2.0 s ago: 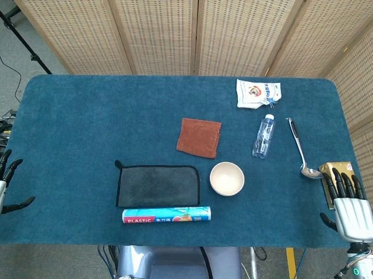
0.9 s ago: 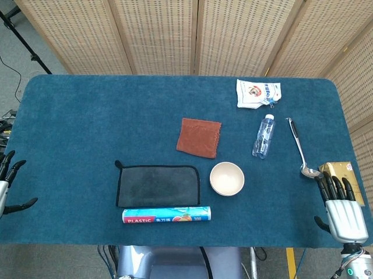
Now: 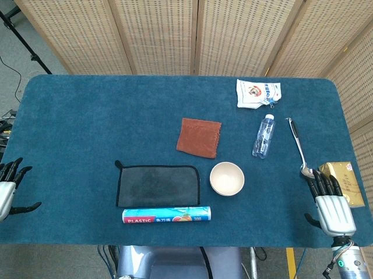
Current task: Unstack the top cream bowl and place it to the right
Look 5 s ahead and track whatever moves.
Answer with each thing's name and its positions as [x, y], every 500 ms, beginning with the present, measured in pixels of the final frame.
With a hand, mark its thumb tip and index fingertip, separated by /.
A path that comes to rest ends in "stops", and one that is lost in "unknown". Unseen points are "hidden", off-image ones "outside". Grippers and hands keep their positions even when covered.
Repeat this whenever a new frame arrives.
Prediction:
left robot hand: [41, 203]/[31, 167] [40, 196]/[27, 160] [40, 196]/[26, 160] [39, 196]/[25, 159] [37, 195]/[22, 158] [34, 195]/[18, 157] [33, 194]/[16, 156] [31, 193]/[13, 155] [25, 190]/[4, 154] [22, 189]/[0, 153] [21, 188]/[0, 153]
right robot hand: [305, 214]/[307, 177] [300, 208]/[300, 174] [300, 204]/[295, 174] [294, 207]/[291, 184] [276, 210]/[271, 187] [263, 203]/[259, 180] [263, 198]/[259, 175] [257, 201]/[252, 177] [247, 207]/[242, 183] [241, 207]/[236, 184] [238, 205]/[233, 183]

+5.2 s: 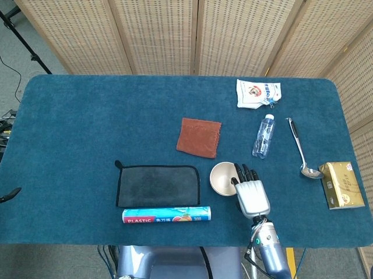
cream bowl: [227, 178] [227, 178] [227, 178] [227, 178] [227, 178] [227, 178] [227, 178] [228, 178] [230, 178] [233, 176] [235, 174]
cream bowl: [227, 179] [227, 179] [227, 179] [227, 179] [227, 178] [227, 178] [227, 178] [228, 178] [230, 178] [232, 176] [234, 175]
right robot hand: [237, 203]/[232, 182] [236, 200]/[232, 180] [235, 198]/[231, 180] [235, 196]/[232, 180] [236, 195]/[233, 180] [237, 194]/[234, 184] [238, 194]/[236, 186] [239, 194]/[237, 187] [241, 193]/[240, 188] [243, 193]/[242, 188] [244, 191]/[244, 187]

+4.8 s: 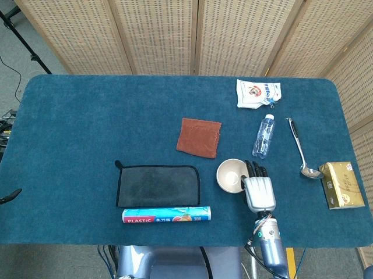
cream bowl: [234, 176] [236, 173] [240, 167] [251, 159] [266, 156] [285, 163] [299, 174] [300, 187] [296, 193] [294, 198] [296, 200]
right robot hand: [244, 192]/[243, 188] [245, 190]/[244, 185] [248, 187]/[248, 181] [256, 180]/[256, 174] [271, 178]/[271, 171] [290, 185]/[290, 178] [304, 196]/[304, 190] [304, 209]/[304, 203] [299, 214]/[299, 209] [297, 219]/[298, 214] [298, 219]/[299, 204]

